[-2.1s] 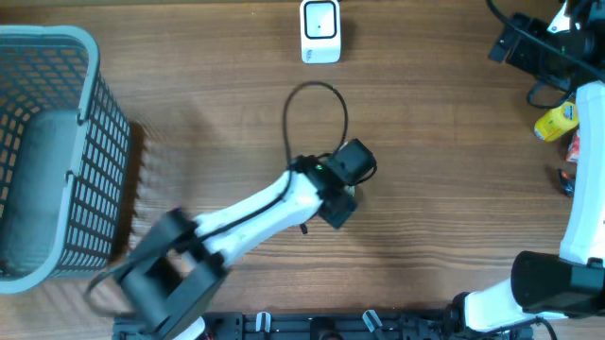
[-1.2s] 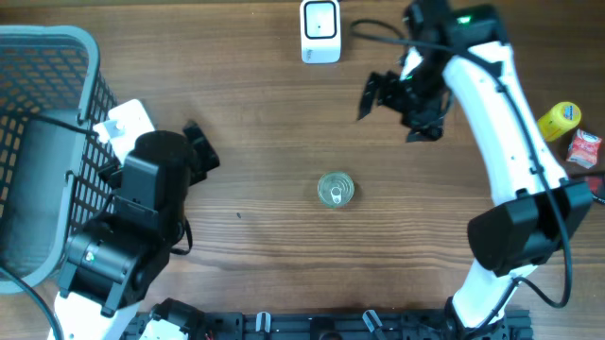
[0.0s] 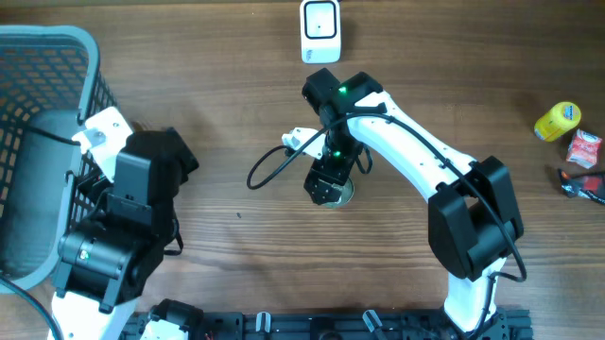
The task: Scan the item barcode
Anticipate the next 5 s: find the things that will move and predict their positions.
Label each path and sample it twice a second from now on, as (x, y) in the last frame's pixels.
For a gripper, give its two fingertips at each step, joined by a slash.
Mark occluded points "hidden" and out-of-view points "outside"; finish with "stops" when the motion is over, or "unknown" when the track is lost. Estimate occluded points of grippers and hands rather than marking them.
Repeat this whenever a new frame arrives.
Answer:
small tin can with green label: (336, 189) (336, 189) (335, 188) (328, 188) (318, 187) (315, 183) (316, 182) (319, 181) hidden hidden (325, 174)
robot's left gripper: (107, 165)/(163, 134) (88, 175)/(143, 138) (88, 177)/(142, 140) (88, 177)/(143, 141) (92, 177)/(147, 142) (93, 178)/(148, 142) (97, 177)/(151, 143) stops
robot's right gripper: (317, 202)/(332, 167) (323, 205)/(338, 169) (324, 200)/(337, 176) (314, 190)/(343, 181) (307, 171)/(328, 207) (304, 169)/(332, 201) (303, 195)/(335, 174) (311, 197)/(333, 165) (314, 188)/(334, 165) (305, 175)/(343, 177) (307, 175)/(346, 165)

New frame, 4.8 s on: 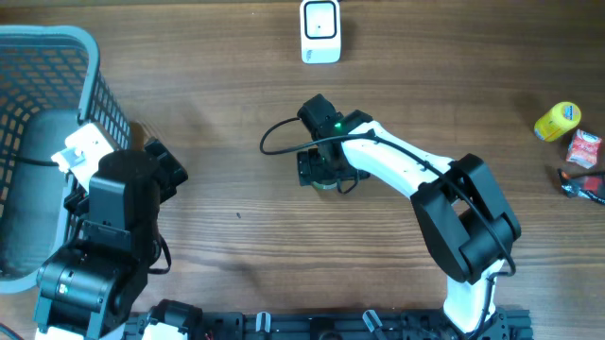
small tin can with green label: (325, 174) (325, 174) (328, 173) (326, 166) hidden (328, 10) (320, 10) (315, 11) (311, 12) (306, 14) hidden
robot's left gripper: (98, 178)/(153, 144) (98, 179)/(153, 145) (99, 180)/(154, 146) (100, 181)/(155, 147) (118, 169)/(171, 139) (134, 150)/(185, 123) stops
robot's right gripper: (308, 177)/(349, 172) (304, 173)/(344, 162) (315, 177)/(345, 168) (302, 156)/(332, 148) (298, 63)/(329, 53) (317, 11)/(351, 2) (307, 8)/outside (300, 6)/outside (300, 14)/(331, 3) (293, 4)/outside (385, 48)/(414, 28)

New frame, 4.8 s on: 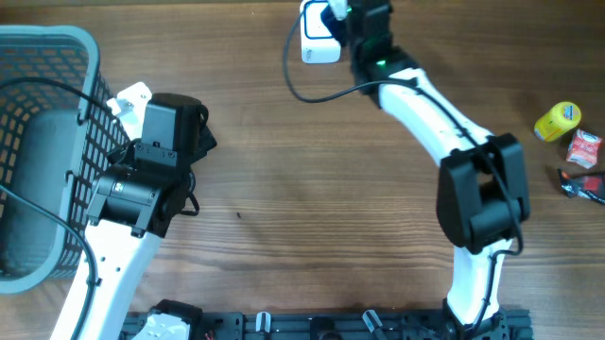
robot's left gripper: (135, 148)/(186, 121) (147, 149)/(197, 123) (158, 148)/(209, 125) (160, 145)/(211, 122) (100, 166)/(167, 145) (85, 182)/(151, 159) (85, 182)/(151, 159) (84, 182)/(150, 160) (84, 182)/(150, 159) (84, 182)/(150, 159) (96, 174)/(145, 149)
robot's right gripper: (339, 4)/outside (433, 83)/(465, 70) (494, 102)/(531, 100) (470, 87)/(514, 83) (517, 127)/outside (524, 322)/outside (502, 232)/(597, 215) (434, 172)/(494, 158) (428, 177)/(480, 170) stops

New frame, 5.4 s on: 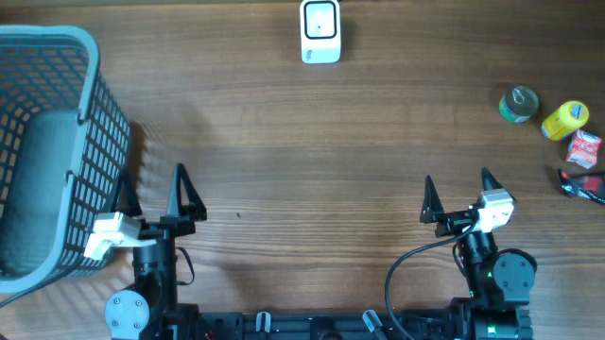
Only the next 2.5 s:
robot's left gripper: (126, 169)/(176, 163) (145, 174)/(194, 169) (156, 184)/(204, 177) stops

